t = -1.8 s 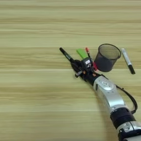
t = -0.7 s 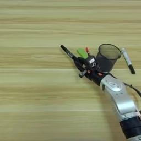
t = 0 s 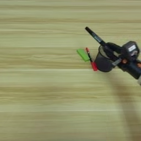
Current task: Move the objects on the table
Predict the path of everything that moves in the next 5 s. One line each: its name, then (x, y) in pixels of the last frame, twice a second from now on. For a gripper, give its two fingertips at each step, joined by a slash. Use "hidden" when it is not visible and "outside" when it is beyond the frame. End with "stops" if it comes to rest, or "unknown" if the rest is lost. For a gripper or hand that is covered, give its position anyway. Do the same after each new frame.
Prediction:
black marker: (97, 38) (121, 40) (126, 47) (125, 50) (124, 53) (122, 53) (120, 53) (118, 54) (117, 54) (114, 54) (111, 57)
black robot gripper: (103, 46)/(106, 43) (127, 50)/(132, 46) (132, 56)/(137, 52) (132, 58)/(136, 54) (131, 60)/(135, 56) (130, 59)/(133, 55) (128, 59)/(132, 54) (126, 58)/(130, 54) (125, 58)/(128, 53) (123, 57)/(128, 52) (121, 58)/(129, 49)

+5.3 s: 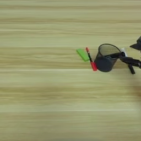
black marker: (111, 57) (111, 57) (111, 57) (111, 57) (111, 57) (113, 56) (115, 55) (121, 52) stops
black mesh pen holder: (107, 58) (107, 58) (107, 58) (107, 58) (107, 58) (108, 57) (111, 56) (115, 54) stops
black robot gripper: (120, 58)/(130, 46) (105, 57)/(122, 39) (94, 67)/(110, 51) (78, 71)/(94, 59) (72, 69)/(89, 59) (74, 66)/(92, 58) (80, 63)/(98, 57) (85, 61)/(103, 55) (80, 56)/(98, 50) (72, 57)/(89, 49) (71, 60)/(86, 52)

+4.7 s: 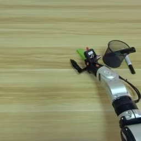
green block: (83, 55) (83, 55) (82, 55) (81, 56) (79, 57) (77, 61) (75, 63) (75, 64) stops
black robot gripper: (70, 59)/(86, 51) (71, 60)/(87, 52) (72, 59)/(86, 53) (74, 58)/(84, 54) (75, 58)/(82, 55) (74, 62)/(79, 59) (72, 65)/(78, 62) (74, 64)/(82, 61) (80, 62)/(93, 57) (85, 60)/(102, 54) (86, 61)/(101, 56)

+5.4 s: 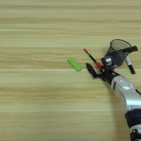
red-capped marker: (93, 59) (93, 60) (91, 60) (90, 59) (91, 58) (96, 50) (121, 41) (140, 34) hidden (140, 63) (138, 66)
black robot gripper: (86, 63)/(101, 59) (87, 63)/(97, 60) (89, 62)/(94, 60) (89, 62)/(93, 60) (90, 61)/(93, 59) (95, 53)/(99, 51) (121, 45)/(122, 43) (140, 39)/(140, 37) outside (138, 66)/(140, 64) (137, 69)/(140, 68)

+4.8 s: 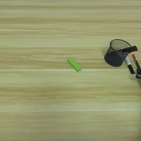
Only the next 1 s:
black robot gripper: (137, 69)/(140, 68) (137, 69)/(140, 68) (135, 63)/(139, 63)

